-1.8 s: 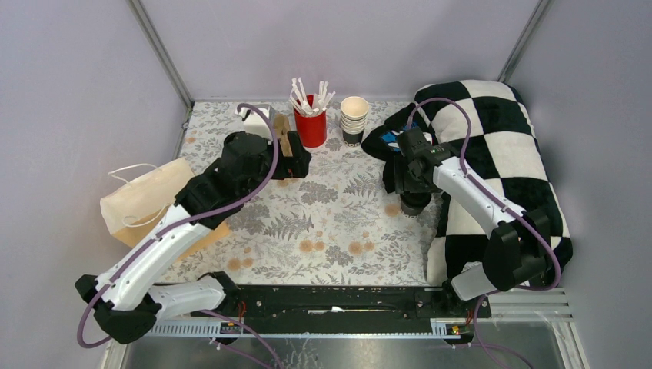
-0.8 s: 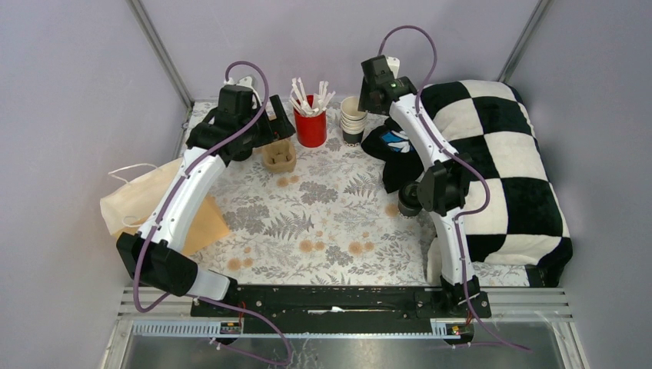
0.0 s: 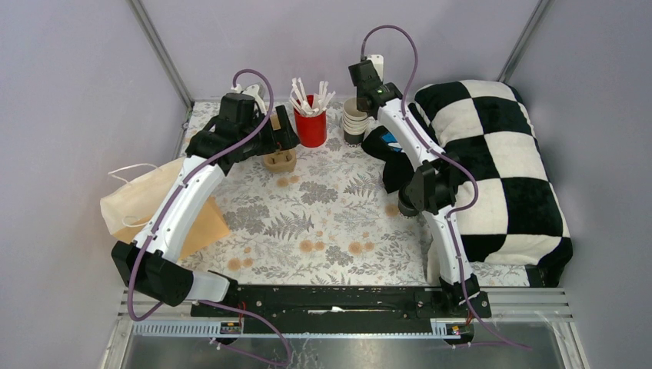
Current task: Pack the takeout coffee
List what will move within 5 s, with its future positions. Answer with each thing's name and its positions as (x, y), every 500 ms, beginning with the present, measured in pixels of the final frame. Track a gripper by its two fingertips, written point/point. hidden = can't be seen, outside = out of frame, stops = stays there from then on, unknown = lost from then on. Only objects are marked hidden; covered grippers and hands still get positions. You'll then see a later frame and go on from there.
paper coffee cup: (354, 113) (356, 110) (349, 111) (348, 109) (351, 113) (347, 113) (344, 125) (343, 118) (333, 125) (336, 118) (340, 180)
stack of paper cups: (354, 122) (357, 119) (350, 121) (348, 121) (351, 126) (346, 125) (339, 134) (334, 146) (330, 148) stops
robot's left gripper: (270, 146)/(298, 140) (272, 147)/(300, 142) (273, 147)/(302, 142) (275, 145)/(305, 143) (274, 145)/(304, 143) (276, 145)/(306, 143) (315, 161)/(331, 146) (314, 163)/(327, 144) (301, 165)/(316, 148) (294, 167)/(312, 151) (255, 147)/(280, 136)
robot's right gripper: (368, 104)/(373, 104) (368, 103)/(369, 103) (361, 104)/(362, 104) (361, 102)/(362, 102) (367, 108)/(367, 108) (361, 99)/(362, 99) (358, 125)/(359, 125) (358, 107)/(358, 107) (341, 119)/(342, 119) (351, 103)/(352, 103) (351, 199)/(351, 199)

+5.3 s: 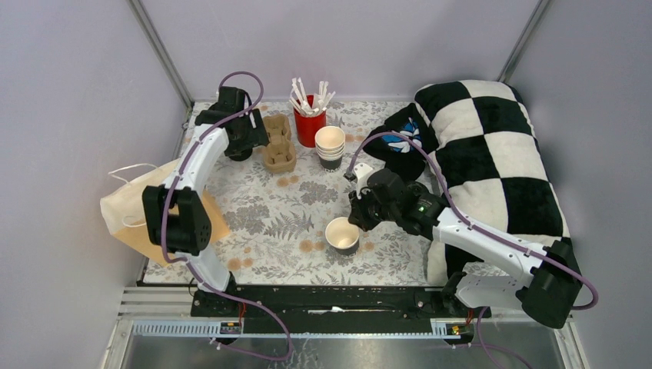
paper coffee cup: (342, 235) (342, 233) (344, 229) (348, 227) (352, 224) stops
robot's left gripper: (241, 152)/(265, 144) (235, 142)/(256, 136) (240, 143)/(255, 140) (242, 144)/(252, 142) (245, 140)/(250, 139) (247, 142)/(249, 142) (246, 142)/(251, 141) (247, 142)/(248, 142) (246, 140)/(247, 140) stops
robot's right gripper: (349, 219)/(350, 219) (347, 218)/(348, 218) (346, 220)/(354, 213) (348, 213)/(364, 202) stops

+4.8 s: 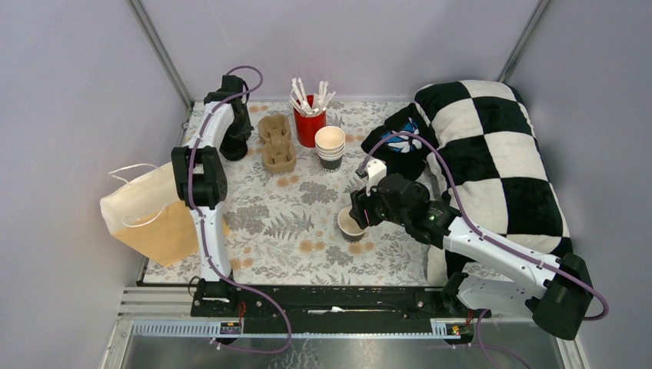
black cup lid: (233, 146) (233, 146) (233, 146) (233, 146) (233, 146) (233, 145) (267, 126) (329, 129) (345, 141) (352, 147) (355, 149)
robot's left gripper: (243, 139)/(245, 138) (241, 139)/(246, 138) (241, 139)/(246, 138) (242, 142)/(246, 141) (243, 141)/(245, 140) (242, 138)/(244, 138) (258, 129)/(260, 128) (332, 122)/(331, 121) (343, 136)/(342, 135) (350, 140)/(349, 140) (351, 141)/(351, 141)
robot's right gripper: (350, 213)/(364, 203) (350, 213)/(364, 203) (350, 213)/(363, 204) (349, 214)/(363, 204) (349, 215)/(362, 205) (349, 215)/(362, 205) (347, 204)/(371, 191) (357, 152)/(373, 150) (355, 145)/(363, 144) stops

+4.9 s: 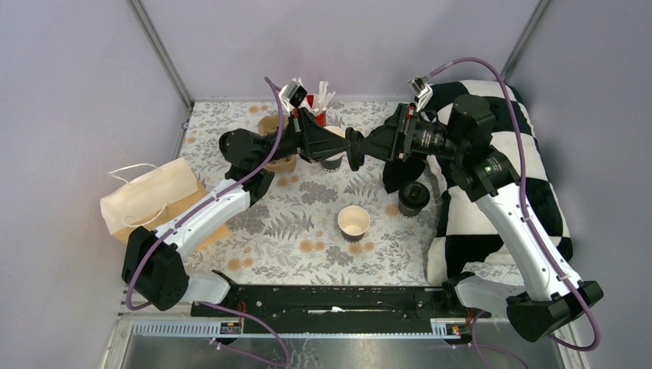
black cup lid: (354, 149) (355, 150) (358, 160) (358, 209) (356, 223) (356, 221) stops
robot's left gripper: (351, 141)/(350, 140) (353, 142)/(352, 141) (335, 160)/(337, 150) (300, 202)/(316, 189) (302, 205)/(318, 193) (303, 206)/(319, 195) (302, 207)/(320, 196) (307, 214)/(326, 204) (332, 219)/(340, 214) (337, 218)/(341, 215) (338, 221)/(342, 219)
robot's right gripper: (354, 146)/(363, 145) (353, 146)/(360, 145) (357, 164)/(370, 164) (345, 228)/(366, 216) (345, 223)/(366, 210) (344, 223)/(364, 209) (343, 223)/(363, 210) (341, 223)/(367, 206) (376, 202)/(393, 203) (371, 215)/(380, 216) (368, 217)/(376, 219)

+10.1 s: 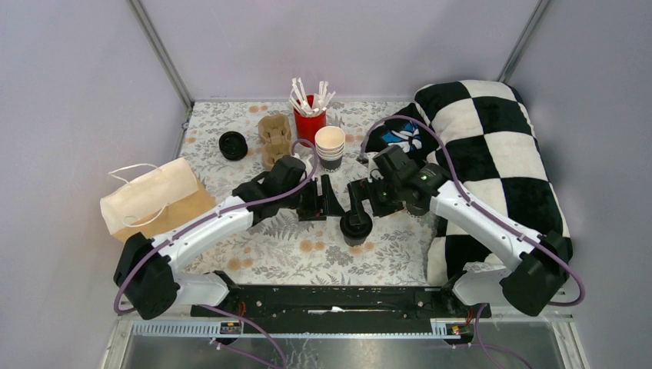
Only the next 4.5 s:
paper coffee cup: (357, 228) (357, 228) (357, 228) (357, 228) (356, 228) (357, 227) (378, 204) (387, 195) stops
black cup lid: (357, 225) (357, 225) (357, 225) (357, 225) (356, 225) (357, 223) (378, 200) (388, 189) stops
robot's left gripper: (327, 217)/(344, 213) (297, 198)/(318, 192) (297, 199)/(318, 193) (298, 200)/(320, 194) (299, 201)/(321, 195) (299, 201)/(321, 195) (299, 201)/(321, 195) (289, 169)/(315, 163) (227, 148)/(262, 137) (267, 150)/(278, 147)
robot's right gripper: (352, 222)/(376, 213) (347, 229)/(369, 214) (344, 229)/(366, 214) (343, 230)/(366, 214) (345, 230)/(367, 214) (347, 232)/(366, 217) (374, 199)/(395, 190) (376, 195)/(403, 185) (366, 179)/(395, 169) (366, 180)/(395, 170)

